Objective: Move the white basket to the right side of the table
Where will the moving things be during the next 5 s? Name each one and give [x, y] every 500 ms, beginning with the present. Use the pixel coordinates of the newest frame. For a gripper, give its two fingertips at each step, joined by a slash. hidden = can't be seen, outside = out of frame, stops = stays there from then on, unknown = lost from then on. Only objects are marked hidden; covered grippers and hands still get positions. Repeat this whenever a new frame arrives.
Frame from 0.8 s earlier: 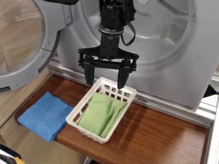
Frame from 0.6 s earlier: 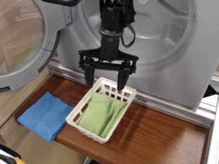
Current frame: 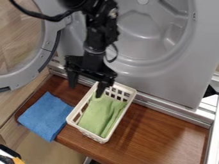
white plastic basket: [102, 110] [102, 110] [102, 110] [100, 110] [103, 109] [114, 108] [136, 117] [146, 123] [156, 129] [165, 132] [168, 130]
green cloth: [102, 115] [102, 115] [102, 116] [101, 117] [101, 115] [110, 114] [131, 120] [143, 125] [155, 131] [166, 135] [168, 133]
black robot gripper: [72, 88]/[98, 98] [72, 94]/[95, 102] [75, 101]/[94, 108] [80, 105]/[90, 109] [83, 103]/[90, 106] [91, 104]/[98, 105] [107, 118]/[115, 114] [122, 130]/[129, 125] [136, 142]/[142, 136] [150, 149]/[155, 143] [154, 147]/[158, 140]

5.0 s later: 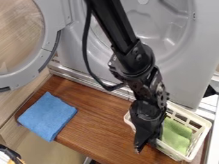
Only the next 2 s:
green cloth: [168, 133] [165, 136] stops
black robot gripper: [154, 147]/[158, 140] [144, 149]/[157, 135] [128, 128]/[144, 124] [112, 107]/[132, 113] [97, 86]/[120, 101]

